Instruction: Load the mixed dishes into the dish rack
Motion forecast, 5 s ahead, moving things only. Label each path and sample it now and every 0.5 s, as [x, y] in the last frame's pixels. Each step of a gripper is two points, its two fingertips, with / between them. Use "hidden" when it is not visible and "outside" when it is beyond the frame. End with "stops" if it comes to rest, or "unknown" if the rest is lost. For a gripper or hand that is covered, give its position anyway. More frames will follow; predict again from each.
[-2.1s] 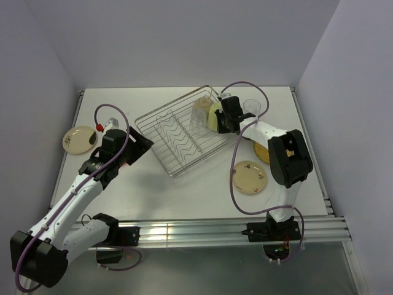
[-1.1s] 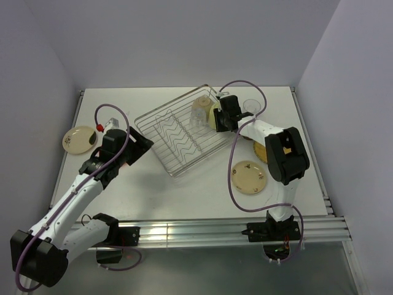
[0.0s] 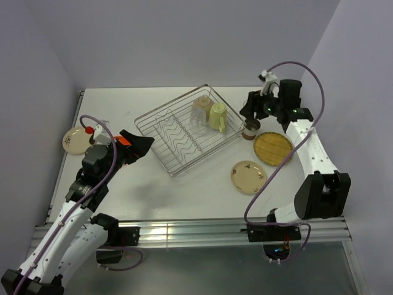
white cup with brown band: [251, 129] [251, 129] [255, 125] [260, 121] [261, 115] [245, 112] [218, 122] [205, 129] [199, 130] [200, 132] [199, 127]
robot's left gripper: [139, 145]/[152, 138] [142, 143]/[154, 138] [144, 144]/[155, 138] [150, 142]/[160, 137] [159, 132]/[166, 127] [179, 123]/[179, 118] [194, 118]/[189, 115] [199, 126]/[194, 123] [201, 131]/[196, 126] stops
robot's right gripper: [239, 112]/[250, 109] [260, 125]/[268, 127] [259, 127]/[266, 130] [263, 127]/[263, 127] [274, 112]/[274, 112] [258, 99]/[258, 98] [229, 111]/[229, 110] [211, 122]/[211, 122] [206, 126]/[206, 125] [206, 127]/[206, 127] [206, 139]/[214, 124]

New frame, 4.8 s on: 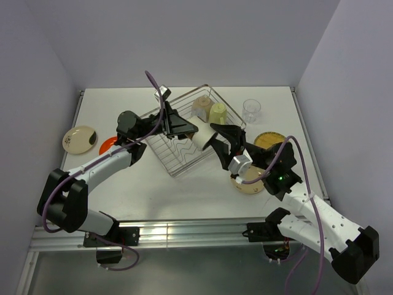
white cup with brown band: [201, 133] [196, 118] [198, 117] [203, 125] [208, 132] stops
robot's left gripper: [201, 131]/[198, 128] [190, 118]/[195, 114] [194, 120]/[207, 121] [199, 122]/[212, 126] [202, 127]/[215, 132] [203, 127]/[216, 133] [202, 127]/[218, 134] [204, 118]/[222, 124] [183, 117]/[203, 122] [163, 134]/[182, 134] [165, 135]/[184, 135]
robot's right gripper: [205, 136]/[210, 124] [212, 144]/[222, 123] [232, 139]/[245, 119] [237, 138]/[251, 122] [238, 138]/[252, 123] [238, 138]/[253, 124] [238, 139]/[253, 125] [241, 134]/[256, 124] [255, 102]/[272, 106] [258, 107]/[267, 111] [257, 110]/[261, 112]

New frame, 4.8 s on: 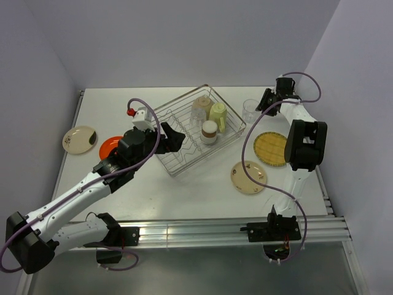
clear glass tumbler: [251, 110] [250, 111] [248, 113] [251, 93] [231, 105] [214, 116] [206, 124] [198, 132] [190, 141] [191, 133] [192, 127]
robot's left gripper: [164, 135]/[184, 134] [167, 134]/[186, 133] [177, 131]/[191, 131] [183, 127]/[194, 127] [187, 116]/[188, 113] [189, 122]/[186, 120] [191, 131]/[186, 132] [192, 133]/[184, 134] [194, 129]/[183, 125] stops
robot's right gripper: [256, 110]/[262, 113] [258, 109]/[260, 110] [258, 115]/[258, 115] [262, 95]/[262, 95] [238, 90]/[238, 90] [224, 108]/[224, 108] [214, 118]/[214, 118] [209, 118]/[209, 118] [201, 130]/[201, 130] [203, 123]/[203, 123] [205, 119]/[205, 119]

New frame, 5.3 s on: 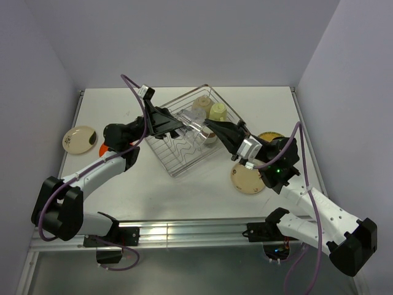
clear glass tumbler: [192, 126] [192, 125] [191, 121] [190, 115] [186, 105] [177, 99] [184, 103] [187, 108] [187, 108] [186, 111] [185, 111]
robot's left gripper: [193, 126]/[183, 123] [193, 125]/[185, 121] [193, 124]/[186, 119] [188, 119]/[185, 114] [177, 100]/[186, 95] [169, 95]/[183, 94] [176, 96]/[191, 100] [178, 102]/[192, 107] [180, 102]/[194, 106] [180, 105]/[193, 109] [178, 106]/[194, 110]
robot's right gripper: [205, 120]/[205, 120] [205, 121]/[205, 121] [205, 121]/[205, 120] [201, 132]/[210, 114] [217, 139]/[228, 117] [230, 142]/[241, 123] [231, 144]/[243, 126] stops

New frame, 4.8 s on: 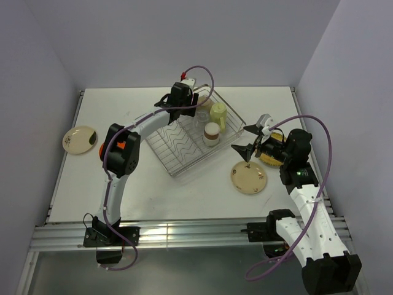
orange plate: [117, 151] [117, 151] [117, 151] [117, 151] [117, 151] [117, 151] [117, 150] [115, 144] [100, 118] [146, 106] [159, 103]
robot's left gripper: [179, 106]/[193, 110] [176, 105]/[194, 110] [173, 93]/[192, 97] [115, 122]/[132, 112] [111, 173]/[115, 157] [111, 171]/[113, 158] [110, 164]/[111, 160] [109, 160]/[109, 159] [92, 133]/[92, 132] [138, 116]/[138, 115] [145, 108]/[145, 108]
robot's right gripper: [232, 144]/[244, 127] [232, 144]/[244, 127] [232, 145]/[243, 128] [228, 145]/[236, 131] [227, 150]/[233, 140] [228, 150]/[234, 141] [229, 150]/[235, 140] [229, 148]/[235, 139] [230, 138]/[235, 130] [216, 115]/[223, 109] [217, 125]/[224, 120]

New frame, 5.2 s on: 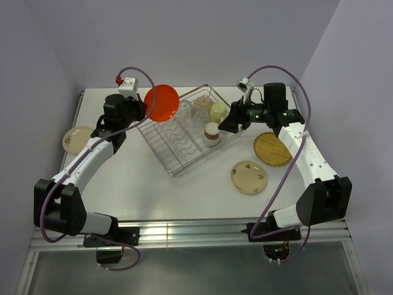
orange plate: [161, 103] [159, 107] [163, 111] [165, 116] [166, 122] stops
cream plate with dark patch: [80, 140] [80, 140] [80, 140] [80, 140] [80, 140] [80, 140] [80, 140] [81, 139] [82, 138] [97, 138] [96, 128]
robot's left gripper: [145, 105]/[146, 105] [144, 109]/[145, 109] [148, 110]/[149, 111] [151, 115]/[152, 115] [143, 119]/[154, 123] [115, 111]/[134, 108] [87, 165]/[90, 148] [83, 161]/[82, 146] [83, 153]/[83, 152] [94, 151]/[94, 151] [89, 141]/[89, 141]
robot's right gripper: [218, 127]/[226, 121] [221, 127]/[229, 122] [222, 126]/[230, 121] [223, 126]/[231, 121] [223, 126]/[231, 121] [222, 128]/[230, 123] [224, 132]/[231, 125] [224, 133]/[231, 126] [224, 133]/[231, 126] [224, 137]/[231, 130] [224, 138]/[230, 130]

